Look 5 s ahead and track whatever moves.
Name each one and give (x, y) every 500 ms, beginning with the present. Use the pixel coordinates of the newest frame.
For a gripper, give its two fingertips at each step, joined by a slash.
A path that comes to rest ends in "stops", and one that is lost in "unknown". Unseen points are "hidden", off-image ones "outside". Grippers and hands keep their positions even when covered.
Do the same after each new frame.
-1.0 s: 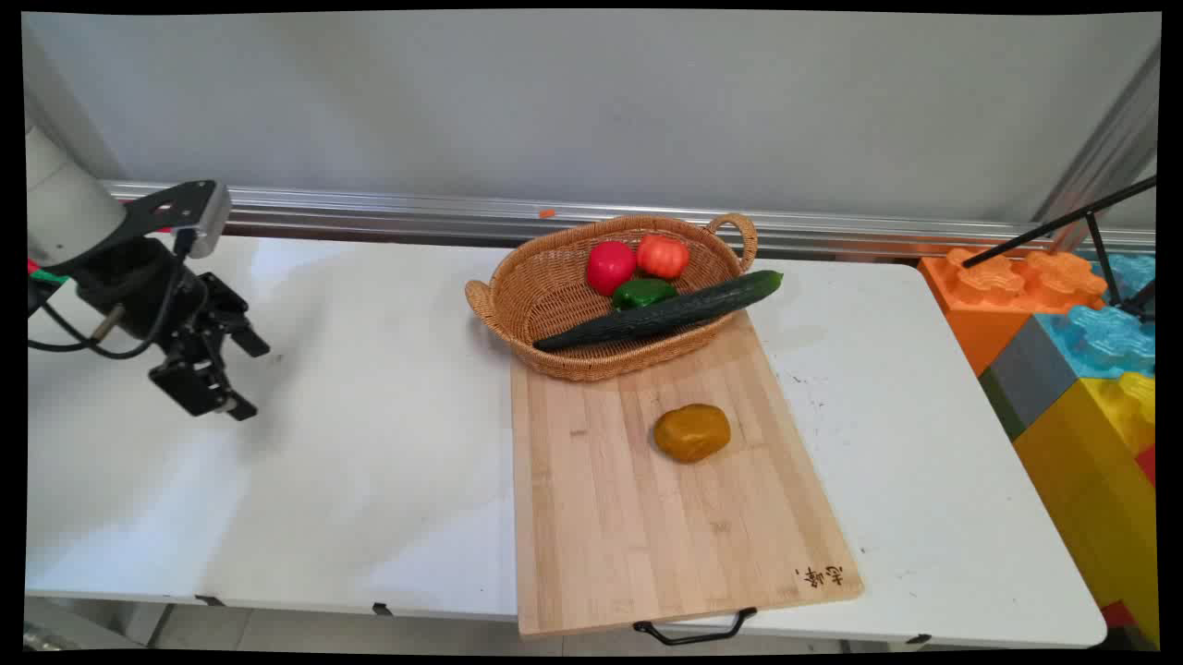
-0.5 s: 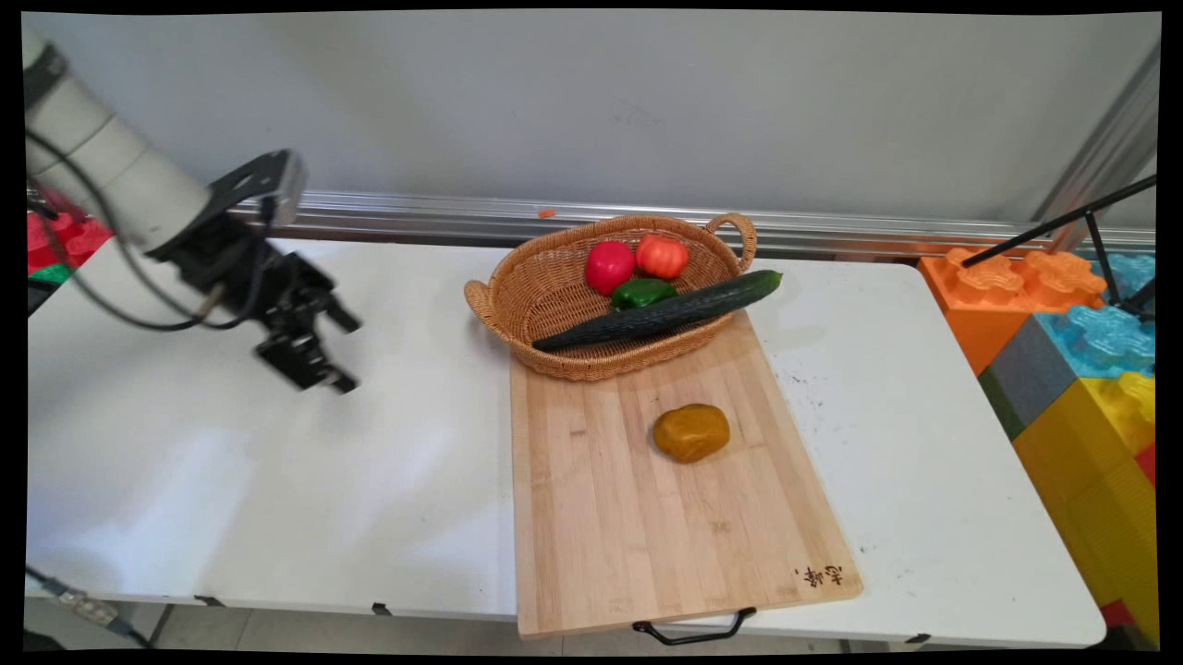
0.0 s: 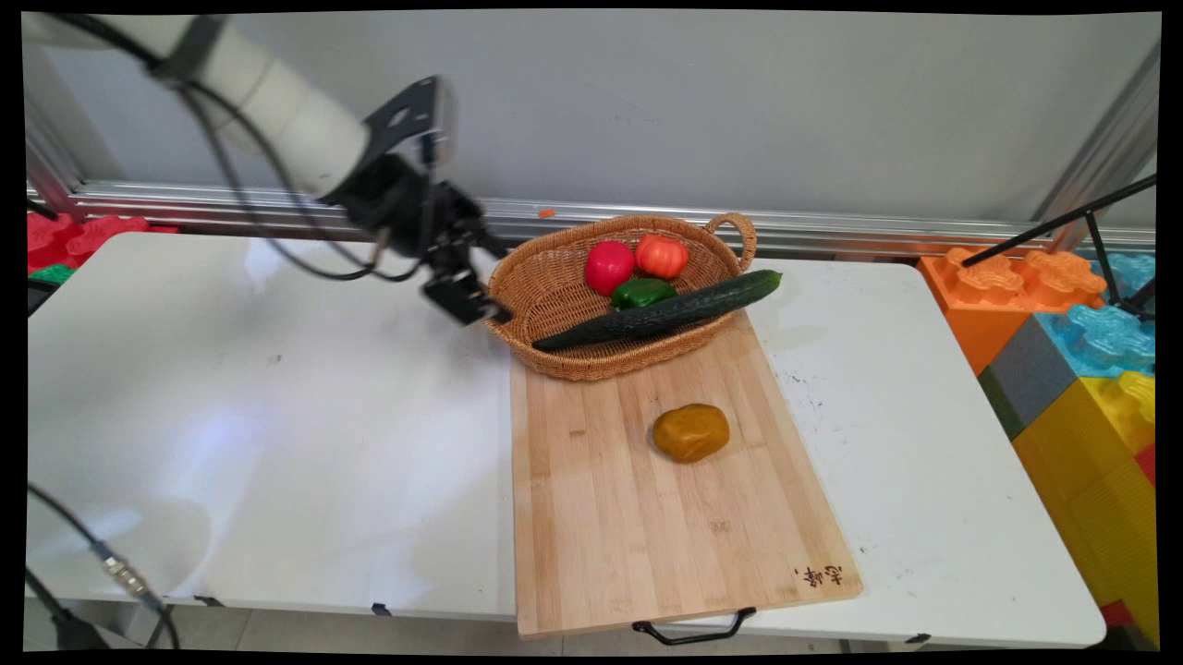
long green cucumber: (660, 316) (660, 316) (660, 316) (660, 316) (660, 316) (660, 316) (654, 307) (687, 277) (727, 310) (720, 410) (700, 476)
black robot gripper: (506, 316)/(505, 253) (584, 300)/(580, 234) (585, 315)/(580, 257) (574, 336)/(571, 287) (589, 341)/(583, 299) (605, 343)/(600, 313) (610, 334)/(603, 307) (636, 317)/(627, 288) (665, 353)/(654, 321) (655, 450)/(650, 413) (635, 508)/(632, 472)

